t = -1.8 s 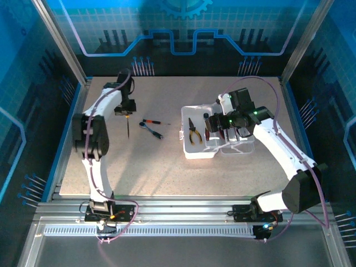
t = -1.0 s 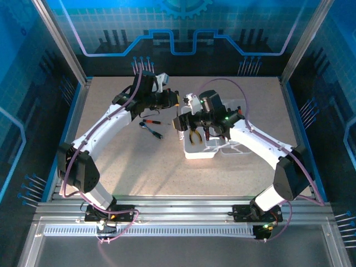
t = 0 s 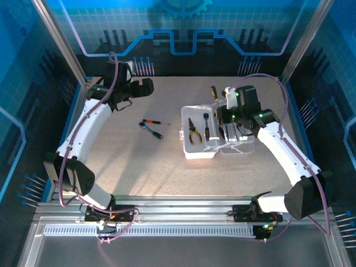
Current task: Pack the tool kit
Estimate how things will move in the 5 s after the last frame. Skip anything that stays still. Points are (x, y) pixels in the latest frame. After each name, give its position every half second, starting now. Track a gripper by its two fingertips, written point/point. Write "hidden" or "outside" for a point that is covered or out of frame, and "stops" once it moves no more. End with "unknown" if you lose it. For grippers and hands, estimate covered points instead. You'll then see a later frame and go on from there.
yellow and black screwdriver: (217, 104) (225, 113) (229, 120) (229, 123) (229, 123) (229, 123) (229, 123) (229, 123) (229, 123) (229, 123) hidden
green-handled ratchet wrench: (151, 131) (151, 131) (151, 131) (151, 131) (151, 131) (151, 131) (146, 132) (145, 132) (157, 124) (176, 112) (190, 113)
robot's left gripper: (130, 90)/(150, 87) (129, 116)/(148, 114) (131, 117)/(150, 115) (133, 119)/(151, 117) (142, 125)/(154, 124) (141, 130)/(154, 129) (142, 129)/(148, 129) (144, 132)/(145, 132) (162, 112)/(162, 112) (178, 107)/(179, 107) (178, 107)/(180, 106)
robot's right gripper: (218, 112)/(218, 112) (232, 118)/(232, 118) (231, 125)/(232, 124) (227, 121)/(237, 119) (211, 122)/(228, 115) (208, 123)/(226, 115) (207, 123)/(225, 116) (206, 123)/(223, 116) (186, 125)/(201, 118) (174, 125)/(183, 122) (179, 120)/(180, 119)

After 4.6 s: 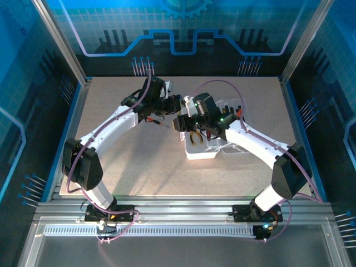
green-handled ratchet wrench: (180, 110) (193, 114) (206, 119) (219, 124) (214, 123) stops
orange and black screwdriver: (156, 122) (156, 122) (156, 122) (156, 122) (156, 122) (156, 122) (156, 122) (157, 124) (154, 127) (152, 130) (159, 127)
robot's left gripper: (179, 107)/(180, 107) (175, 107)/(183, 106) (132, 89)/(153, 87) (131, 124)/(150, 123) (134, 124)/(153, 123) (139, 120)/(157, 119) (141, 119)/(156, 119) (144, 120)/(154, 120) (148, 120)/(152, 120) (149, 120)/(151, 120) (153, 106)/(154, 106)
robot's right gripper: (175, 123)/(182, 121) (179, 120)/(180, 120) (205, 119)/(206, 119) (218, 127)/(219, 127) (214, 130)/(217, 129) (208, 127)/(219, 124) (207, 122)/(221, 119) (207, 123)/(220, 119) (207, 123)/(220, 119) (206, 123)/(220, 119) (207, 123)/(224, 118)

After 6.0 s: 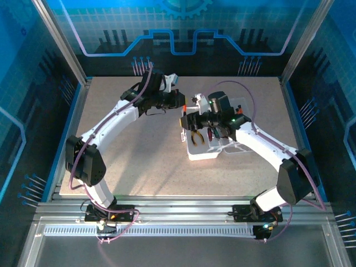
orange and black screwdriver: (185, 115) (201, 111) (231, 113) (245, 118) (246, 121) hidden hidden hidden hidden (246, 121) (246, 121)
robot's left gripper: (185, 102)/(186, 102) (177, 103)/(189, 102) (139, 96)/(159, 96) (141, 117)/(160, 117) (144, 119)/(162, 118) stops
robot's right gripper: (181, 121)/(190, 117) (189, 117)/(190, 116) (236, 114)/(237, 114) (245, 118)/(246, 118) (233, 116)/(249, 112) (201, 119)/(218, 109) (204, 114)/(220, 102) (206, 115)/(221, 103) (208, 113)/(224, 102) (215, 110)/(231, 100) (218, 111)/(235, 101)

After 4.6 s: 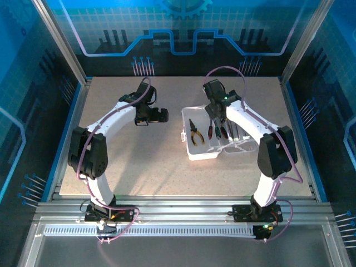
yellow and black screwdriver: (230, 122) (230, 122) (230, 122) (230, 122) (230, 122) (229, 120) (227, 118) (221, 118) (207, 122) hidden hidden
green-handled ratchet wrench: (216, 126) (215, 126) (215, 126) (215, 126) (214, 125) (214, 124) (212, 124) (208, 124) (200, 126) hidden hidden
orange and black screwdriver: (246, 121) (246, 121) (246, 121) (246, 121) (246, 121) (245, 119) (243, 117) (237, 116) (222, 118) hidden hidden
red-handled ratchet wrench: (211, 126) (211, 126) (211, 126) (211, 126) (211, 125) (210, 125) (209, 125) (206, 126) (199, 127) hidden hidden
white toolbox with clear lid: (219, 129) (219, 129) (219, 129) (219, 129) (218, 129) (218, 128) (217, 127) (214, 128) (209, 126) (203, 129) (201, 131)
robot's left gripper: (146, 120)/(164, 119) (146, 120)/(164, 119) (151, 127)/(168, 125) (160, 127)/(176, 125) (161, 126)/(177, 125) (161, 128)/(177, 126) (161, 128)/(177, 126) (162, 129)/(177, 126) (163, 129)/(178, 126) (161, 128)/(177, 125) (145, 134)/(162, 131)
robot's right gripper: (216, 110)/(232, 99) (220, 111)/(239, 104) (256, 120)/(273, 129) (259, 141)/(268, 150) (254, 145)/(261, 152) (251, 145)/(255, 148) (254, 140)/(255, 140) (256, 135)/(256, 136) (241, 129)/(242, 129) (200, 145)/(213, 140) (208, 121)/(229, 119)

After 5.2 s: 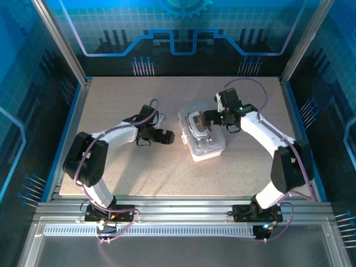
white toolbox with clear lid: (201, 131) (201, 131) (197, 131) (196, 131) (194, 130) stops
robot's left gripper: (155, 136)/(171, 139) (167, 139)/(181, 148) (166, 139)/(181, 148) (165, 139)/(181, 146) (156, 140)/(173, 144) (149, 139)/(167, 142) (149, 137)/(167, 140) (149, 137)/(167, 140) stops
robot's right gripper: (205, 120)/(224, 119) (195, 116)/(210, 115) (191, 117)/(204, 115) stops

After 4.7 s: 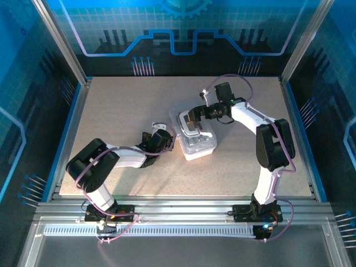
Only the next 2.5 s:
robot's left gripper: (150, 134)/(169, 137) (151, 135)/(169, 139) (152, 133)/(170, 138) (120, 109)/(141, 107) (107, 134)/(125, 130) (111, 126)/(130, 123)
robot's right gripper: (189, 118)/(202, 115) (189, 118)/(202, 115) (189, 119)/(202, 115) (214, 113)/(230, 111) (232, 139)/(250, 136) (230, 127)/(249, 124)

